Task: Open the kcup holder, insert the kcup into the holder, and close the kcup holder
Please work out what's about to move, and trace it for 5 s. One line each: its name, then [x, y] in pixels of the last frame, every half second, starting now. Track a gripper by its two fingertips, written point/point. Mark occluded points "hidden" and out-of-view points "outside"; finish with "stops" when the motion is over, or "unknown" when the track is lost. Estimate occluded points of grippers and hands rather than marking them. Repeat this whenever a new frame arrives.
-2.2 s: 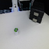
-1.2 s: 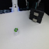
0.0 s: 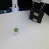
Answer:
black k-cup holder drawer with silver handle: [37, 13] [37, 13] [37, 13] [37, 13] [37, 13] [37, 14] [36, 15] [36, 17] [35, 18] [35, 19] [35, 19]
robot gripper with teal finger pads: [34, 8]/[40, 10] [34, 11]/[40, 13] [34, 12]/[39, 14] [34, 13]/[39, 15] [34, 14]/[38, 16] [33, 16]/[38, 17] [33, 18]/[38, 20] [32, 21]/[37, 23] [31, 23]/[36, 27] [30, 24]/[36, 29] [28, 23]/[35, 29]

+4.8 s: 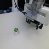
white k-cup with green lid: [16, 31] [16, 31] [16, 31] [16, 31] [16, 31] hidden hidden [16, 31] [16, 31] [17, 30] [21, 21]
robot gripper with teal finger pads: [29, 24]/[36, 29] [26, 22]/[32, 30] [24, 22]/[28, 31] [22, 22]/[24, 32] [19, 25]/[20, 32] [16, 28]/[16, 35] [16, 28]/[16, 35] [16, 29]/[15, 35] [16, 30]/[16, 33] [17, 28]/[17, 31] [21, 19]/[21, 23]

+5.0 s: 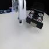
white k-cup with green lid: [21, 21] [26, 15] [30, 10] [33, 9] [35, 9] [35, 11] [35, 12] [35, 13] [36, 13] [36, 14] [36, 15]
robot gripper with teal finger pads: [21, 19]/[21, 23] [25, 13]/[27, 16] [29, 8]/[32, 11] [31, 7]/[35, 9] [33, 8]/[37, 10] [33, 9]/[37, 11] [33, 11]/[37, 12] [34, 11]/[37, 13] [34, 11]/[38, 13] [34, 12]/[38, 14] [34, 14]/[38, 15]

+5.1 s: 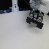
black k-cup holder drawer with silver handle: [35, 19] [35, 19] [35, 19] [35, 19] [35, 19] [35, 19] [35, 19] [35, 19] [36, 17] [36, 16] [36, 15]
robot gripper with teal finger pads: [34, 14]/[38, 16] [33, 14]/[40, 16] [32, 13]/[39, 16] [31, 13]/[39, 16] [30, 15]/[38, 20] [28, 20]/[37, 25] [28, 24]/[37, 28] [30, 24]/[37, 26] [31, 23]/[38, 24] [32, 23]/[39, 23] [34, 20]/[40, 20]

